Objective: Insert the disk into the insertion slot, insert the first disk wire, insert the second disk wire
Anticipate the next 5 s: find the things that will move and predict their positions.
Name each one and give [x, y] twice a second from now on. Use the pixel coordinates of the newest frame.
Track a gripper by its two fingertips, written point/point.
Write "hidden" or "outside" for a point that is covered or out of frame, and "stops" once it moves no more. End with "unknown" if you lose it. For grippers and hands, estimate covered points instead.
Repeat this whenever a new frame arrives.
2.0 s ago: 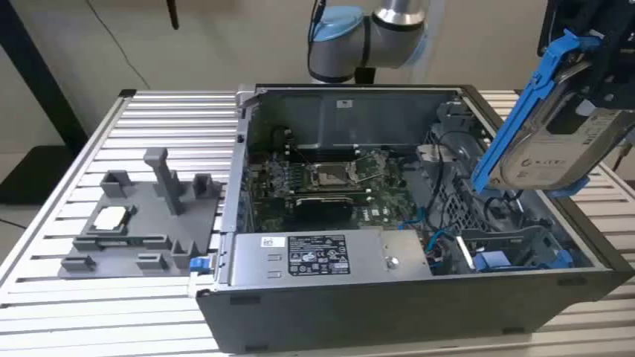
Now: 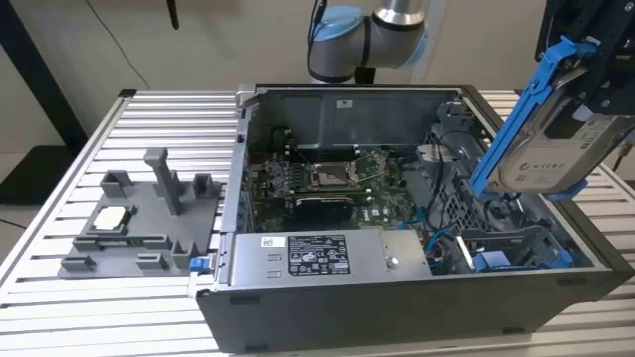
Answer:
hard disk in blue caddy: [564, 126] [563, 128] [562, 130] [561, 132] [560, 133] [559, 135] [558, 137] [558, 139] [555, 143] [552, 148] [550, 155]
gripper: [540, 121]/[555, 136] [538, 123]/[553, 138] [537, 125]/[552, 140] [536, 126]/[551, 141] [535, 128]/[550, 143] [534, 130]/[549, 145] [533, 131]/[547, 147] [532, 133]/[546, 149] [531, 135]/[545, 151] [529, 139]/[543, 154] [527, 147]/[541, 162]

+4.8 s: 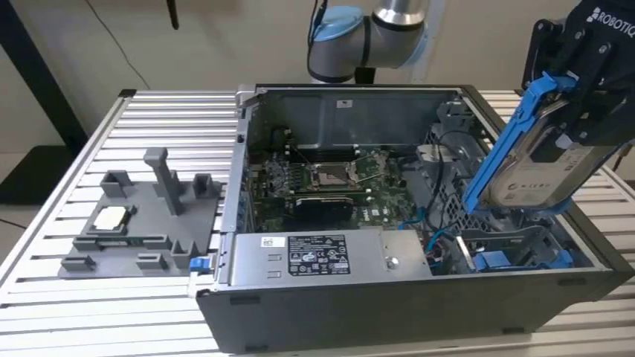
hard disk in blue caddy: [551, 151] [549, 161] [547, 171] [545, 181] [542, 187] [540, 191] [538, 193] [536, 198] [533, 202] [530, 207] [527, 211]
gripper: [527, 143]/[541, 159] [529, 153]/[542, 169] [532, 164]/[546, 181] [530, 172]/[543, 188] [527, 178]/[540, 194] [526, 179]/[539, 196] [524, 184]/[537, 200] [523, 188]/[536, 204] [521, 192]/[534, 209] [518, 197]/[530, 214] [514, 203]/[526, 219]

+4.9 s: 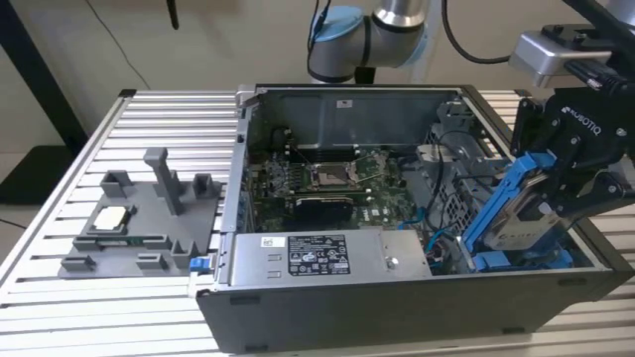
hard disk in blue caddy: [528, 210] [524, 216] [519, 226] [512, 240] [506, 254] [503, 260] stops
gripper: [515, 202]/[527, 218] [512, 207]/[523, 224] [510, 209]/[522, 225] [509, 206]/[524, 228] [511, 197]/[531, 224] [517, 188]/[538, 215] [513, 179]/[533, 205] [506, 175]/[524, 200] [500, 172]/[517, 196] [497, 171]/[513, 194] [496, 170]/[512, 194]

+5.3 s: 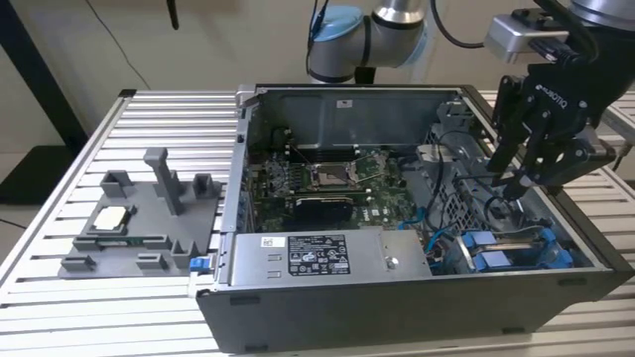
gripper: [495, 171]/[512, 194] [494, 171]/[510, 194] [492, 171]/[508, 194] [492, 169]/[507, 192] [494, 168]/[510, 191] [495, 170]/[510, 193] [495, 173]/[506, 189] stops

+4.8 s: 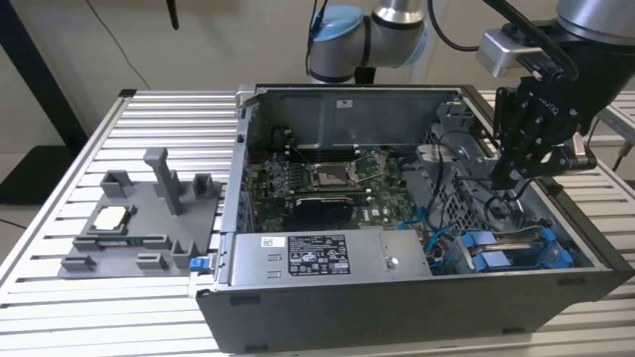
black disk cable: [480, 179] [481, 182] [482, 184] [482, 186] [483, 188] [484, 189] [487, 190] [489, 190] stops
gripper: [499, 180]/[503, 186] [500, 183]/[504, 189] [502, 188]/[506, 194] [505, 193]/[509, 199] [508, 199]/[512, 205] [510, 204]/[515, 210] [511, 207]/[516, 213] [515, 212]/[520, 218] [521, 218]/[525, 224] [526, 222]/[531, 228] [529, 223]/[534, 229]

